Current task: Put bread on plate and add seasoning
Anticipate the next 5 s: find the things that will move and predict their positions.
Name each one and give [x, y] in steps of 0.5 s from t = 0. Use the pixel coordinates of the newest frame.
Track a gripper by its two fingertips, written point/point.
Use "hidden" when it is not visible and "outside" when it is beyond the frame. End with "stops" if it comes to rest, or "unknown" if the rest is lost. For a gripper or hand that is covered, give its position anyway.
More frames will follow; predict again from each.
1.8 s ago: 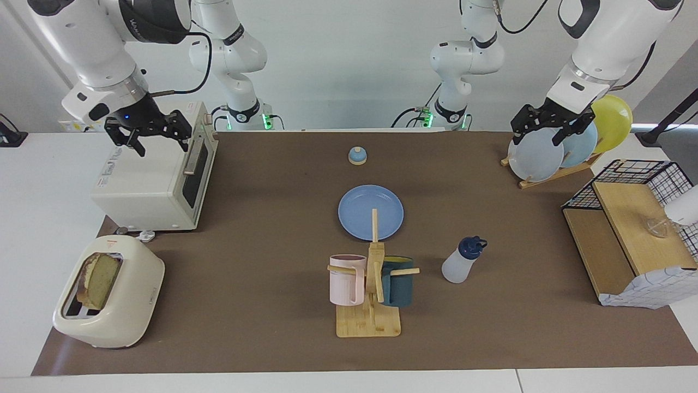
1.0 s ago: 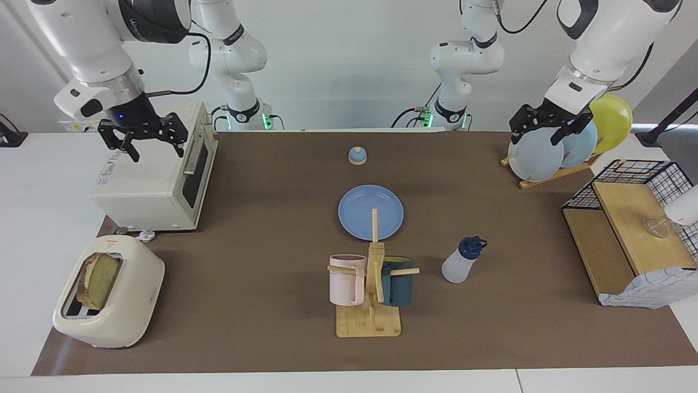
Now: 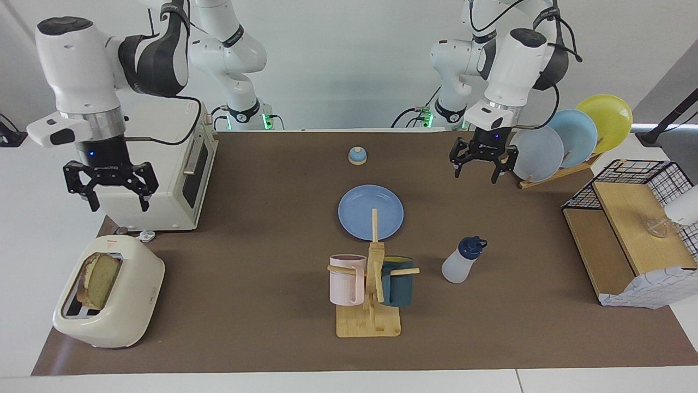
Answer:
slice of bread: [97, 282] [97, 282] [97, 282] [97, 282] [95, 283] [145, 232] [217, 197] [291, 175] [347, 183] [379, 199] [393, 200]
robot's left gripper: [460, 175]/[494, 180] [446, 192]/[478, 196] [437, 212]/[466, 215] [432, 226]/[460, 229] [431, 234]/[459, 237] [437, 243]/[466, 245] [444, 250]/[474, 250] [447, 257]/[477, 256] [446, 265]/[476, 263] stops
robot's right gripper: [98, 209]/[145, 209] [78, 238]/[124, 240] [66, 261]/[114, 263] [76, 266]/[106, 266] [87, 268]/[93, 267] [136, 211]/[140, 211] [218, 170]/[222, 169] [287, 160]/[290, 159] [345, 167]/[348, 166] [376, 186]/[379, 185] [391, 186]/[393, 185]

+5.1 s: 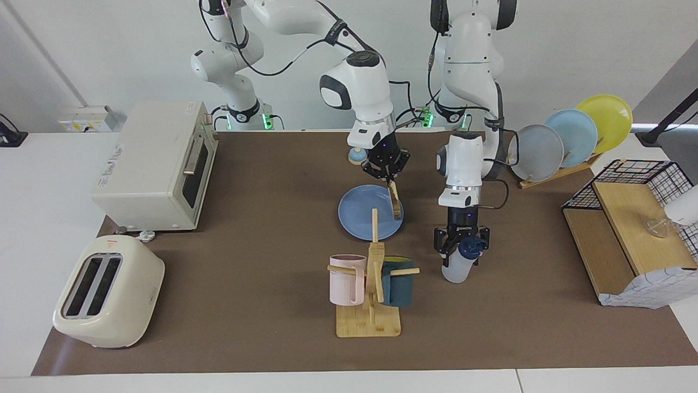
slice of bread: [395, 200] [392, 201] [387, 202] [379, 205] [371, 206] [366, 208] stops
translucent seasoning bottle with blue cap: [461, 261] [462, 262] [470, 265] [479, 266] [484, 255] [487, 230] [482, 206] [475, 185] [467, 163] [464, 155] [463, 153]
robot's left gripper: [447, 267]/[475, 265] [452, 269]/[470, 268] [460, 273]/[476, 272] [468, 273]/[484, 272] [469, 261]/[487, 264] [477, 229]/[495, 237] [479, 203]/[494, 214] [477, 180]/[487, 193] [466, 159]/[474, 173] [466, 151]/[472, 165] [464, 151]/[470, 165]
robot's right gripper: [390, 186]/[393, 186] [388, 188]/[390, 187] [382, 191]/[384, 190] [368, 196]/[370, 196] [356, 198]/[358, 198] [341, 202]/[356, 199] [333, 194]/[363, 189] [334, 185]/[364, 180] [339, 167]/[371, 160] [364, 143]/[398, 134] [392, 113]/[423, 102]

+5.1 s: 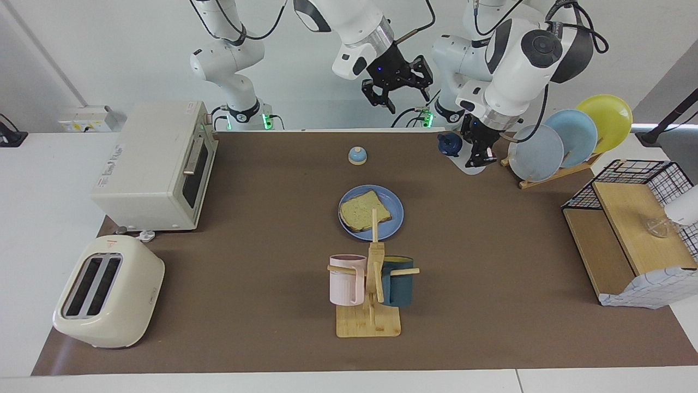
robot's right gripper: [396, 112]/[428, 100] [419, 117]/[442, 108] [425, 125]/[447, 116] [428, 130]/[446, 122] [430, 134]/[446, 128] [430, 135]/[446, 129] [435, 134]/[447, 129] stops

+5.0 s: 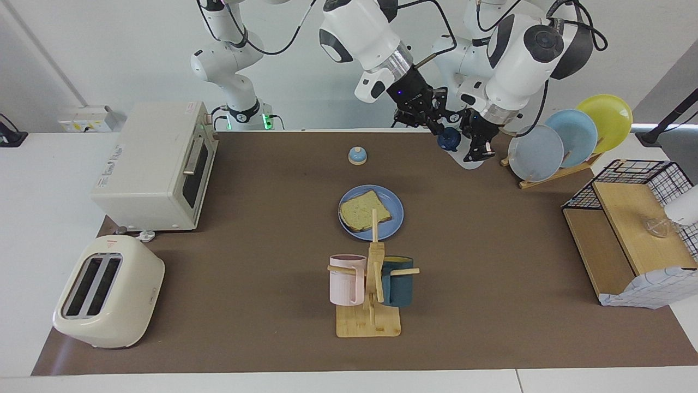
translucent seasoning bottle with blue cap: [462, 148] [461, 148] [461, 148] [460, 148] [461, 148] [452, 151] [435, 152] [415, 154] [397, 158] stops
robot's left gripper: [463, 145]/[468, 159] [462, 145]/[468, 159] [462, 145]/[468, 159] [461, 145]/[467, 159] [462, 146]/[467, 159] [456, 149]/[462, 163] [441, 150]/[446, 162] [421, 153]/[424, 163] [408, 159]/[410, 168] [408, 154]/[408, 163] [414, 157]/[413, 166]
robot's right gripper: [438, 133]/[443, 131] [439, 132]/[443, 131] [436, 136]/[439, 135] [433, 139]/[436, 138] [385, 167]/[409, 160] [282, 191]/[316, 186] [195, 156]/[234, 154] [183, 151]/[222, 150] [172, 150]/[211, 150] stops

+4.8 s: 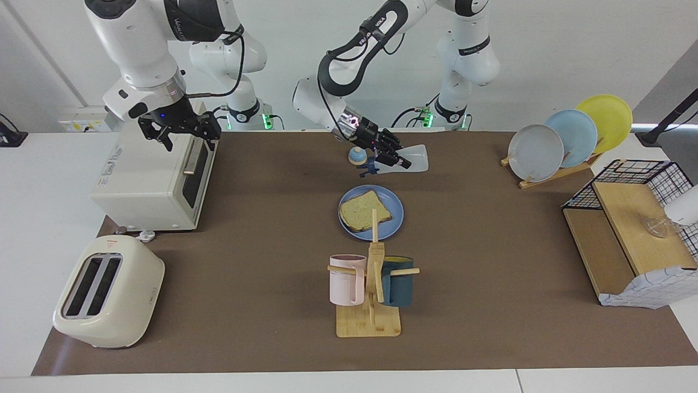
translucent seasoning bottle with blue cap: [396, 160] [405, 160] [431, 168] [457, 176] [423, 164] [394, 153] [417, 168] [435, 186] [402, 171] [411, 175] [423, 183]
robot's left gripper: [410, 157]/[410, 166] [419, 155]/[418, 163] [440, 162]/[439, 169] [472, 171]/[474, 179] [440, 174]/[440, 183] [396, 141]/[393, 148] [434, 168]/[435, 176] [452, 184]/[453, 193] [413, 165]/[411, 173] [418, 168]/[417, 177] [437, 183]/[439, 192]
robot's right gripper: [172, 149]/[211, 149] [167, 149]/[206, 150] [164, 150]/[203, 151] [158, 150]/[197, 150] stops

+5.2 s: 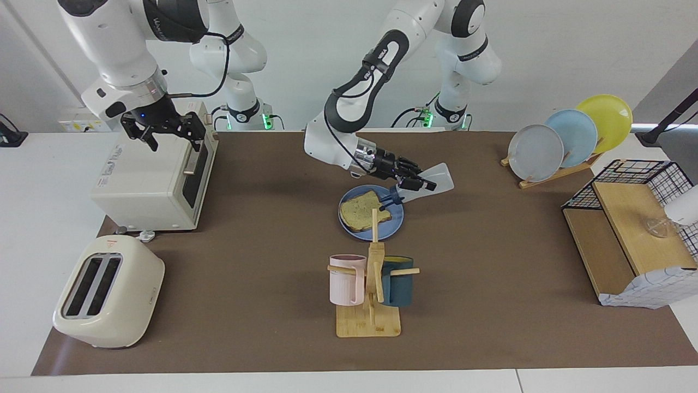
translucent seasoning bottle with blue cap: [422, 183] [443, 165] [467, 171] [494, 191] [500, 210] [490, 220] [480, 230] [473, 238] [470, 242] stops
robot's left gripper: [432, 179]/[435, 187] [446, 153]/[454, 159] [472, 170]/[487, 177] [489, 192]/[508, 198] [489, 212]/[508, 216] [477, 224]/[495, 225] [470, 235]/[488, 237] [462, 247]/[478, 248] [460, 249]/[476, 250] [460, 250]/[474, 251] [453, 245]/[483, 248]

